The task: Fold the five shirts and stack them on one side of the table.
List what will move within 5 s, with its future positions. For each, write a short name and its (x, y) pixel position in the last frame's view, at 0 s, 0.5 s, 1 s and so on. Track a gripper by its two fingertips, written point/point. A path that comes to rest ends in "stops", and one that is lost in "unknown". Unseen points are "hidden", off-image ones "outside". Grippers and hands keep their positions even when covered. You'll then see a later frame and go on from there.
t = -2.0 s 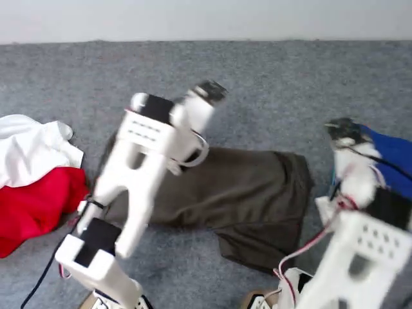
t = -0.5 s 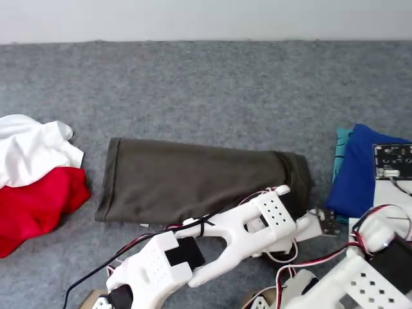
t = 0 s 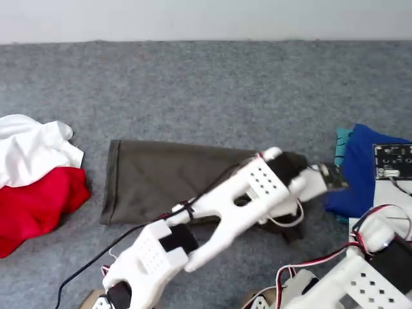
left gripper: (270, 218)/(273, 221) (245, 193)/(248, 196) (233, 182)/(237, 185) (227, 170)/(235, 175) (224, 170)/(238, 178) (221, 186)/(234, 193) (221, 194)/(231, 202) (208, 188)/(218, 195) (209, 165)/(221, 170) (103, 161)/(126, 161) (103, 190)/(129, 189)

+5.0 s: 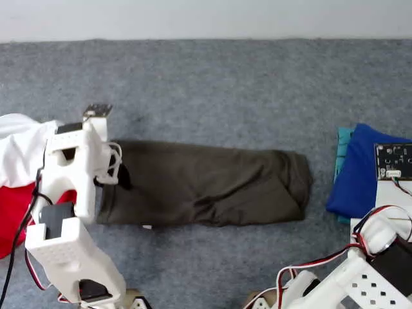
dark olive shirt: (202, 183) (200, 184) (207, 184) (223, 184) (241, 184) (249, 185) (250, 185) (250, 185) (250, 186) (250, 190) (248, 194)
left gripper: (103, 190)/(129, 189) (105, 184)/(120, 184) (129, 174)/(135, 175) (178, 172)/(184, 174) (237, 176)/(242, 179) (274, 174)/(280, 179) (258, 167)/(267, 173) (230, 169)/(241, 174) (251, 204)/(258, 211) (249, 196)/(256, 202) (209, 210)/(217, 215)
right gripper: (370, 229)/(362, 230) (370, 229)/(362, 230) (370, 229)/(362, 230) (369, 230)/(362, 230) (368, 231)/(360, 231) (368, 231)/(360, 232) (366, 232)/(358, 233) (364, 233)/(356, 234) stops

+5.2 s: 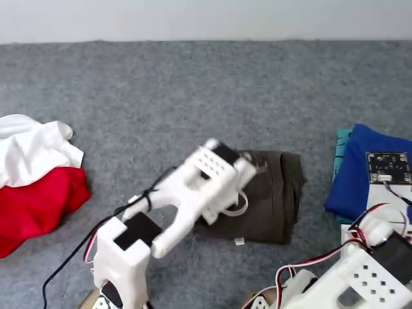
dark olive shirt: (247, 196) (247, 196) (247, 196) (247, 196) (247, 196) (247, 196) (248, 195) (250, 194) stops
left gripper: (201, 220)/(209, 224) (193, 145)/(204, 148) (155, 145)/(165, 147) (116, 146)/(126, 146) (78, 147)/(88, 145) stops
right gripper: (363, 234)/(355, 234) (353, 227)/(346, 228) (330, 203)/(320, 206) (307, 180)/(294, 183) (285, 156)/(268, 161) (285, 157)/(273, 161) (286, 158)/(277, 160) (289, 157)/(284, 159) (297, 151)/(292, 153) (296, 164)/(281, 165) (286, 183)/(276, 183)

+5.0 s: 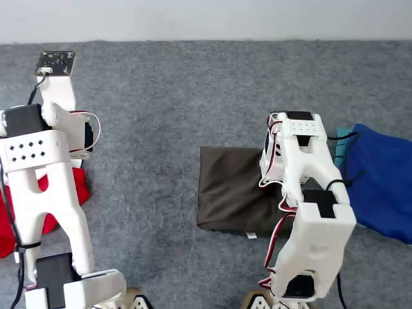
dark olive shirt: (251, 192) (251, 181) (251, 171) (251, 164) (251, 164) (252, 162) (266, 160) (312, 158) (335, 164) (359, 170) (373, 174)
left gripper: (78, 147)/(88, 146) (78, 147)/(88, 146) (78, 147)/(88, 146) (78, 147)/(88, 146) (78, 147)/(88, 146) (78, 147)/(88, 146) (78, 147)/(88, 146) (78, 147)/(87, 146) (77, 148)/(87, 146) (76, 148)/(87, 147) (55, 164)/(68, 161)
right gripper: (286, 183)/(276, 183) (281, 164)/(272, 166) (276, 145)/(268, 149) (273, 139)/(262, 142) (271, 150)/(254, 149) (266, 157)/(255, 154) (280, 151)/(274, 151) (316, 139)/(310, 139) (351, 148)/(343, 148) (386, 156)/(377, 157) (398, 171)/(388, 173)

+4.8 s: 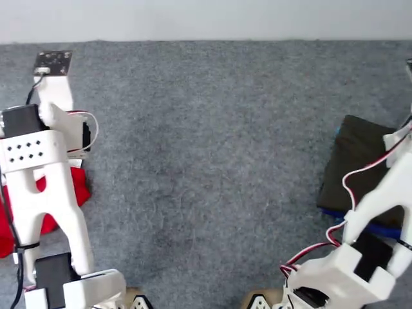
red shirt: (35, 206) (35, 206) (35, 206) (76, 164) (118, 121) (160, 79) (155, 156) (131, 179) (125, 182) stops
white shirt: (33, 151) (33, 151) (33, 151) (35, 144) (37, 138) (39, 132) stops
left gripper: (76, 148)/(86, 147) (23, 187)/(41, 183) (46, 211)/(68, 205) (81, 155)/(98, 152) (116, 100)/(128, 99) (151, 44)/(158, 46) (116, 138)/(123, 140) (65, 171)/(72, 170) (55, 179)/(66, 176) (50, 185)/(66, 177) (50, 185)/(66, 177)
right gripper: (407, 161)/(397, 162) (385, 187)/(375, 189) (332, 214)/(322, 218) (331, 212)/(321, 216) (330, 210)/(321, 214) (328, 209)/(320, 212) (319, 206)/(310, 210) (286, 193)/(276, 198) (245, 166)/(230, 173) (213, 142)/(197, 151) (196, 145)/(183, 153)

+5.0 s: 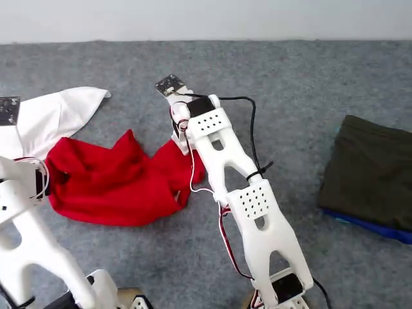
red shirt: (124, 182) (124, 182) (147, 169) (170, 160) (193, 173) (201, 178) (201, 178) (201, 178) (202, 179) (201, 183) (196, 193)
left gripper: (50, 185)/(66, 177) (50, 185)/(66, 177) (35, 178)/(49, 171) (25, 172)/(36, 167) (46, 175)/(59, 171) (93, 171)/(110, 171) (150, 151)/(173, 154) (163, 150)/(183, 151) (151, 167)/(167, 167) (131, 185)/(148, 186) (119, 197)/(135, 196)
right gripper: (196, 145)/(183, 153) (194, 153)/(190, 156) (206, 124)/(201, 127) (216, 99)/(211, 103) (227, 103)/(222, 107) (252, 109)/(247, 113) (252, 109)/(247, 113) (252, 109)/(247, 113) (255, 109)/(250, 112) (265, 108)/(259, 112) (279, 112)/(273, 115)

